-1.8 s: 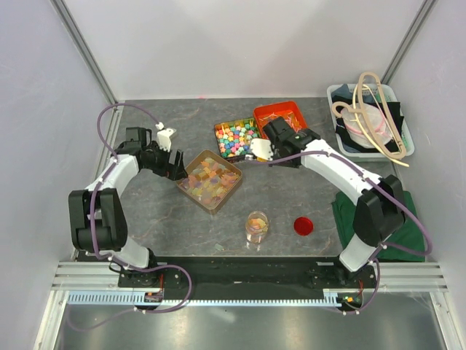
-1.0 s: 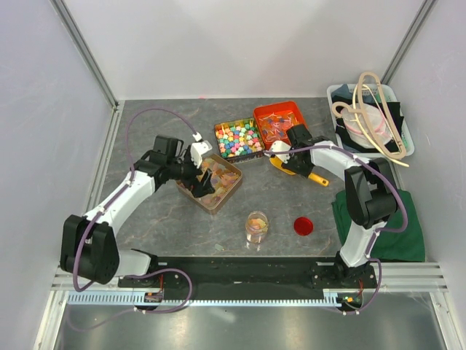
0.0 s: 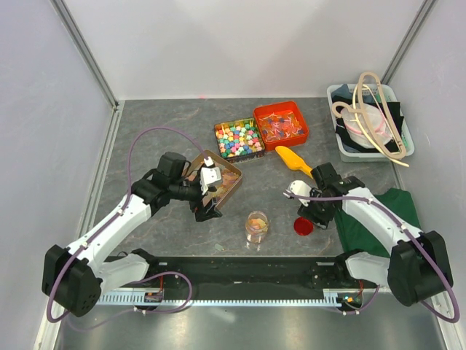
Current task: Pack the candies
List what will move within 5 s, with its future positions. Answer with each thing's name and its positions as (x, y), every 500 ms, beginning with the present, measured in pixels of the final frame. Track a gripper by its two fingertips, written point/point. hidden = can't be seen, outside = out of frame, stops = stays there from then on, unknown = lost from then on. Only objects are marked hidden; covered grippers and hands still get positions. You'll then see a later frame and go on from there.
red jar lid: (304, 226) (304, 226) (303, 223) (302, 214) (280, 171) (271, 172) (267, 168) (262, 163) (259, 160) (258, 159) (254, 156)
robot's left gripper: (217, 191)/(222, 214) (216, 191)/(221, 214) (216, 191)/(221, 214) (217, 182)/(222, 207) (224, 161)/(231, 185) (249, 154)/(251, 171) (254, 153)/(256, 166) (259, 159)/(260, 169) (261, 164)/(261, 167) (261, 164)/(261, 166) (246, 156)/(247, 158)
robot's right gripper: (315, 226)/(320, 213) (309, 226)/(313, 213) (306, 220)/(306, 220) (304, 206)/(304, 206) (285, 161)/(285, 161) (275, 163)/(275, 163) (275, 156)/(275, 156) (265, 154)/(265, 154) (266, 149)/(266, 149) (264, 156)/(269, 148) (279, 175)/(290, 146)

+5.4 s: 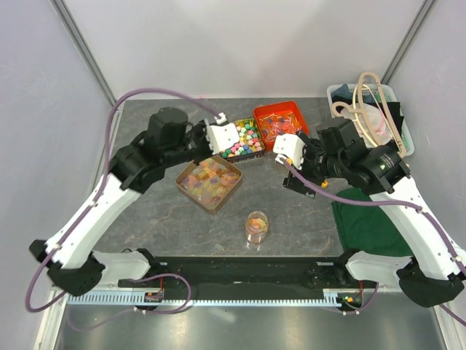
red jar lid: hidden hidden (242, 159) (261, 172) (266, 172) (267, 171) (267, 169) (268, 168) (269, 168) (269, 166) (267, 164)
robot's left gripper: (220, 139)/(222, 142) (203, 149)/(203, 152) (243, 152)/(243, 153) (263, 168)/(262, 169) (267, 166)/(267, 167) (268, 163)/(268, 164) (268, 161)/(268, 162) (268, 160)/(267, 161) (268, 161)/(267, 161) (270, 148)/(265, 156) (218, 121)/(219, 138)
robot's right gripper: (291, 186)/(298, 156) (292, 163)/(296, 130) (285, 168)/(280, 136) (277, 179)/(271, 148) (268, 184)/(267, 152) (267, 184)/(265, 153) (267, 185)/(266, 155) (267, 182)/(266, 152) (267, 178)/(266, 153) (267, 175)/(267, 153) (266, 173)/(269, 153)

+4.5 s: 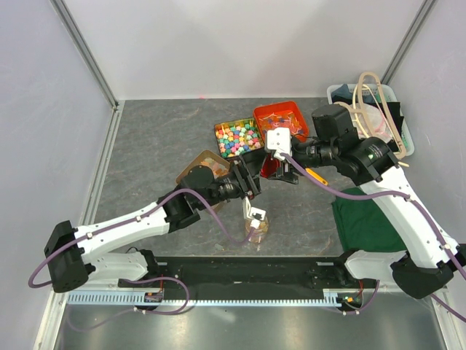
red jar lid: (269, 166) (267, 164) (267, 170) (268, 180) (269, 182) (270, 185) (268, 188) (269, 189) (271, 190) (271, 191) (272, 195)
gold tin of gummies: (210, 181) (210, 181) (210, 181) (210, 181) (208, 180) (203, 174) (196, 166) (194, 163) stops
robot's left gripper: (270, 148)/(265, 156) (218, 121)/(219, 138) (182, 159)/(190, 181) (217, 208)/(218, 228) (225, 218)/(225, 235) (223, 198)/(230, 218) (217, 191)/(225, 210) (232, 201)/(232, 224) (243, 218)/(239, 242) (249, 213)/(247, 237) (255, 220)/(249, 243)
robot's right gripper: (267, 175)/(267, 153) (266, 173)/(269, 153) (266, 181)/(268, 162) (269, 190)/(270, 171) (271, 192)/(272, 173) (270, 193)/(271, 174) (268, 196)/(269, 178) (270, 197)/(271, 179) (271, 198)/(272, 180) stops

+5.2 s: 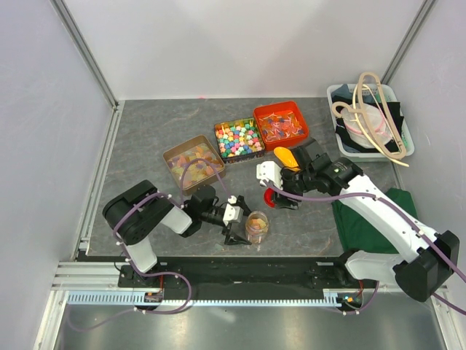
red jar lid: (273, 197) (271, 205) (265, 211) (258, 214) (257, 213) stops
clear candy jar: (256, 227) (257, 226) (259, 224) (258, 221) stops
robot's left gripper: (257, 219)/(252, 243) (261, 218)/(256, 240) (263, 218)/(259, 236) (263, 215)/(260, 234) (262, 212)/(259, 231) stops
robot's right gripper: (274, 206)/(274, 188) (274, 214)/(272, 196) (269, 222)/(264, 204) (261, 222)/(257, 204) (262, 221)/(258, 204) (264, 218)/(261, 202) (261, 218)/(258, 202) (260, 221)/(257, 202) (263, 223)/(259, 199) (265, 218)/(262, 194) (262, 209)/(262, 186)

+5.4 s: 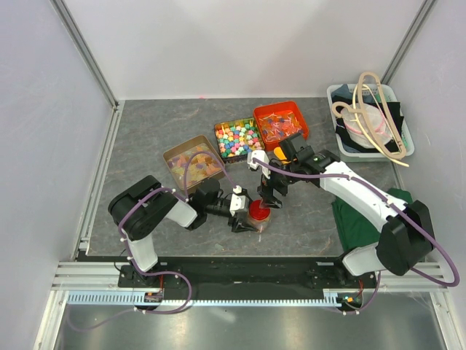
robot's right gripper: (260, 206)/(261, 184) (262, 203)/(262, 192) (259, 208)/(258, 200) (260, 204)/(260, 202) (264, 205)/(264, 202) (268, 202)/(267, 199) (265, 215)/(265, 213) (264, 206)/(264, 201) (255, 196)/(256, 192) (259, 190)/(259, 186) (260, 195)/(260, 188)

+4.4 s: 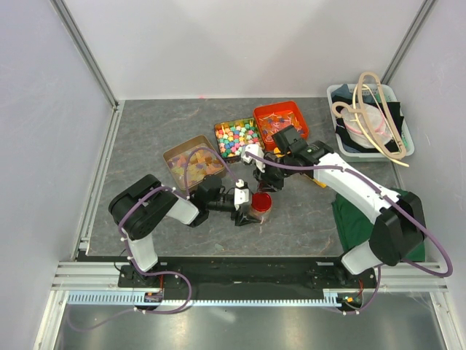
robot's left gripper: (261, 202)/(261, 220) (261, 202)/(261, 220) (261, 202)/(261, 220) (262, 202)/(262, 220) (264, 202)/(263, 220) (264, 193)/(266, 211) (265, 195)/(266, 213) (267, 203)/(265, 221) stops
robot's right gripper: (258, 191)/(258, 187) (259, 194)/(259, 187) (262, 193)/(262, 192) (266, 195)/(266, 194) (271, 197)/(271, 197) (278, 211)/(278, 206) (275, 200)/(272, 176) (270, 203)/(263, 180) (270, 209)/(261, 186) (266, 211)/(261, 193) (264, 208)/(264, 191)

